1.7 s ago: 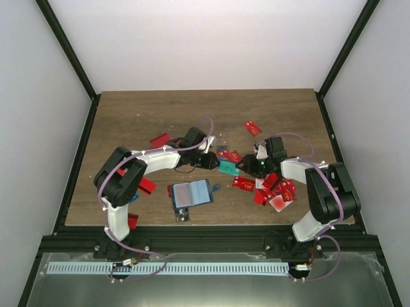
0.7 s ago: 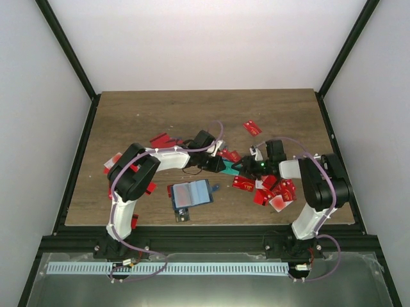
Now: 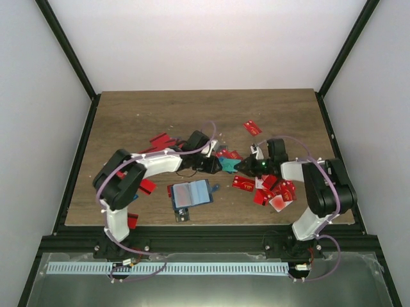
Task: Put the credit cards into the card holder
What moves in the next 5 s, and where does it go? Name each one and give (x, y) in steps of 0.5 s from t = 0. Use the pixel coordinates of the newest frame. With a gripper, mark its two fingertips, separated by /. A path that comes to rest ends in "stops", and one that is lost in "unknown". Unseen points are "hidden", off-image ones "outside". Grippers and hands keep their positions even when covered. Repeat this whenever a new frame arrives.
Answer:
teal credit card: (229, 165) (224, 150) (218, 141) (212, 138) (208, 139) (206, 138) (187, 155) (183, 176) (187, 181) (190, 182) (195, 187)
robot's left gripper: (216, 167)/(221, 168) (208, 153)/(216, 151) (207, 144)/(211, 144) (201, 144)/(204, 144) (207, 142)/(207, 142) (208, 142)/(208, 142) (188, 157)/(188, 157) (184, 181)/(184, 181) (187, 186)/(187, 186) (192, 186)/(192, 186) (170, 186)/(180, 184)
robot's right gripper: (235, 167)/(235, 167) (232, 155)/(232, 155) (218, 148)/(218, 148) (218, 143)/(218, 143) (213, 146)/(213, 146) (211, 146)/(211, 146) (206, 157)/(215, 159) (204, 185)/(214, 184) (193, 186)/(200, 184) (195, 184)/(195, 184) (198, 188)/(199, 188)

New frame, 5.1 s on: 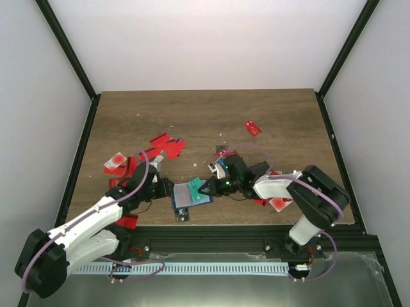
teal credit card: (196, 189) (194, 186) (192, 183) (192, 184) (191, 185) (190, 189) (189, 194) stops
robot's left gripper: (165, 186)/(173, 185) (166, 189)/(166, 189) (170, 191)/(170, 191) stops
robot's right gripper: (198, 191)/(199, 191) (196, 187)/(196, 187) (194, 185)/(194, 185) (194, 183)/(194, 183) (194, 185)/(194, 185) (192, 190)/(192, 190) (188, 196)/(188, 196) (186, 198)/(191, 199) (185, 197)/(195, 198) (177, 199)/(189, 198) (176, 201)/(192, 197)

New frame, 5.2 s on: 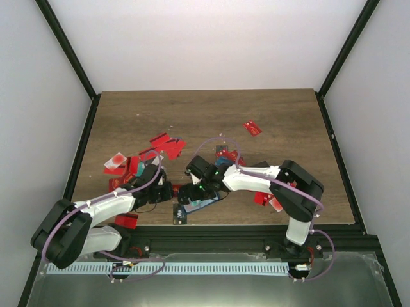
teal credit card: (193, 196) (197, 195) (200, 195) (202, 194) (202, 194) (202, 194) (200, 194) (197, 196) stops
robot's left gripper: (173, 192)/(173, 192) (174, 192)/(174, 192) (173, 192)/(173, 192) (176, 202)/(176, 202) (180, 209)/(180, 209) (184, 210)/(184, 210) (187, 209)/(187, 209) (189, 208)/(189, 208) (188, 207)/(188, 207) (186, 206)/(186, 206) (184, 205)/(184, 205)
robot's right gripper: (180, 201)/(198, 196) (186, 198)/(205, 194) (188, 197)/(208, 191) (195, 191)/(210, 186) (203, 185)/(209, 183) (205, 183)/(208, 181) (205, 185)/(207, 183) (202, 189)/(204, 187) (200, 189)/(204, 186) (198, 180)/(203, 177) (198, 181)/(201, 179)

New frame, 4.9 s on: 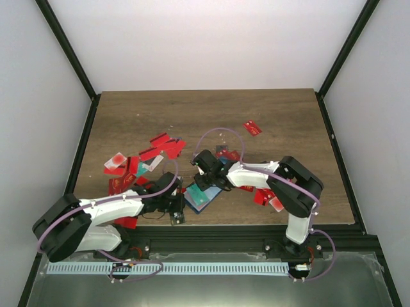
red credit card: (186, 194) (186, 194) (185, 194) (187, 189) (190, 185) stops
robot's left gripper: (184, 205)/(184, 205) (183, 204)/(183, 204) (180, 204)/(180, 204) (180, 198)/(180, 198) (182, 192)/(182, 192) (182, 193)/(182, 193) (180, 193)/(180, 193) (185, 180)/(185, 180) (193, 186)/(193, 186) (188, 192)/(188, 192) (189, 191)/(189, 191)
robot's right gripper: (198, 180)/(202, 178) (193, 188)/(196, 185) (191, 181)/(194, 178) (207, 182)/(214, 180) (206, 188)/(215, 186) (200, 193)/(207, 193) (191, 197)/(197, 197) (194, 192)/(200, 190) (202, 189)/(210, 187) (206, 190)/(215, 188) (201, 190)/(211, 188)

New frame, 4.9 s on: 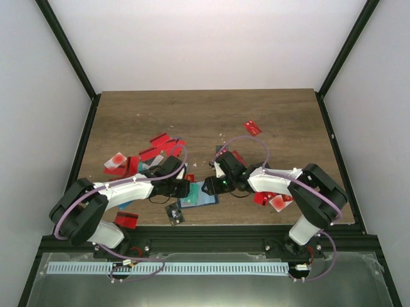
teal credit card: (191, 194) (189, 194) (183, 194) (178, 194) (174, 193) stops
open blue card holder: (198, 194) (197, 194) (192, 194) (187, 194) (183, 194) stops
red credit card: (188, 184) (188, 184) (185, 183) (182, 182) (179, 180) hidden hidden hidden (180, 180) (179, 180) hidden
robot's left gripper: (189, 191)/(189, 191) (190, 191)/(190, 191) (189, 191)/(189, 191) (182, 189)/(182, 189) (165, 196)/(165, 196) (162, 193)/(162, 193) (164, 193)/(165, 193) (165, 190)/(166, 190) (159, 187)/(165, 185) (152, 190)/(159, 187) (158, 187)/(161, 186)
robot's right gripper: (202, 190)/(212, 188) (197, 194)/(205, 193) (189, 195)/(196, 194) (184, 193)/(190, 192) (175, 193)/(181, 192) (164, 194)/(169, 192) (163, 195)/(168, 194) (167, 172)/(172, 169) (186, 190)/(195, 187) (176, 192)/(184, 190) (174, 186)/(183, 184)

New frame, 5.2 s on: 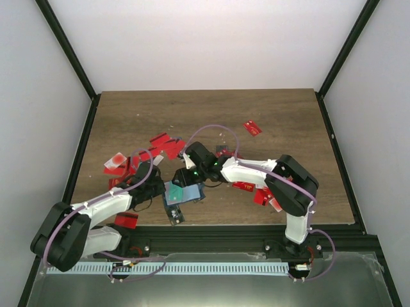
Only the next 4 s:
teal credit card: (176, 191) (176, 189) (177, 188) (178, 188) (177, 187) (176, 187) (173, 188) (184, 189) (187, 189)
robot's right gripper: (173, 182)/(181, 180) (175, 190)/(184, 188) (177, 186)/(187, 185) (178, 184)/(187, 183) (175, 181)/(183, 180) (174, 181)/(180, 180) (177, 180)/(178, 180) (178, 176)/(179, 176) (187, 180)/(194, 178)

